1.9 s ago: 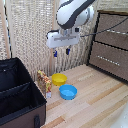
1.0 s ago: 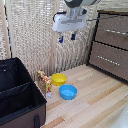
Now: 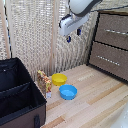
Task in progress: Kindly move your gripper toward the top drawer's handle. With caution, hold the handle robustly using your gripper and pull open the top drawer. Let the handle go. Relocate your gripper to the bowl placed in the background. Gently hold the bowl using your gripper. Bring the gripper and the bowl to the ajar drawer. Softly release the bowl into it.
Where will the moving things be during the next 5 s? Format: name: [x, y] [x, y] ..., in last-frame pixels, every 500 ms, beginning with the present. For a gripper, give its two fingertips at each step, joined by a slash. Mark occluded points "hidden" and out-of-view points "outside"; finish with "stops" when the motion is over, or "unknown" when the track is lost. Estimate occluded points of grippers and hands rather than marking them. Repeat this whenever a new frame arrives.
brown fabric drawer with rope handle: [116, 32] [116, 32] [116, 32] [116, 32] [116, 32] [116, 32] [116, 32] [116, 32] [116, 32] [116, 32] [111, 35]
gripper: [78, 35]/[70, 41] [82, 36]/[74, 43] [84, 35]/[77, 44] [87, 33]/[80, 43] [95, 30]/[89, 41] [107, 29]/[100, 40] [118, 28]/[110, 39] [120, 30]/[113, 41] [120, 31]/[115, 38] [119, 32]/[118, 33] [110, 35]/[109, 37]

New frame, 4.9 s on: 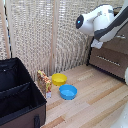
brown fabric drawer with rope handle: [112, 35] [107, 39] [106, 39] stops
gripper: [112, 34]/[111, 36] [103, 39]/[102, 41] [101, 39]/[98, 46] [94, 37]/[91, 50] [94, 39]/[90, 51] [94, 45]/[88, 56] [93, 52]/[86, 62] [91, 58]/[82, 67] [85, 62]/[76, 69] [82, 63]/[71, 69] [78, 64]/[67, 69]

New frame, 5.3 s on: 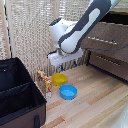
yellow bowl: [59, 80] [59, 80] [59, 80] [59, 80] [60, 79] [60, 79] [60, 79] [61, 79] [61, 77] [60, 71] [60, 59]
gripper: [76, 65]/[64, 69] [71, 65]/[60, 67] [76, 62]/[65, 64] [76, 70]/[65, 71] [75, 72]/[65, 72] [78, 78]/[67, 78] [78, 79]/[67, 80] [74, 81]/[68, 81] [69, 78]/[68, 78] [68, 72]/[68, 72] [68, 59]/[68, 59]

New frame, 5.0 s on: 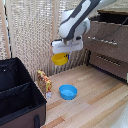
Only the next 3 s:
yellow bowl: [60, 59] [56, 44] [57, 27] [67, 9] [83, 6] [99, 3] [111, 0]
gripper: [68, 59]/[68, 59] [65, 44]/[64, 45] [66, 28]/[66, 28] [76, 10]/[75, 10] outside outside outside

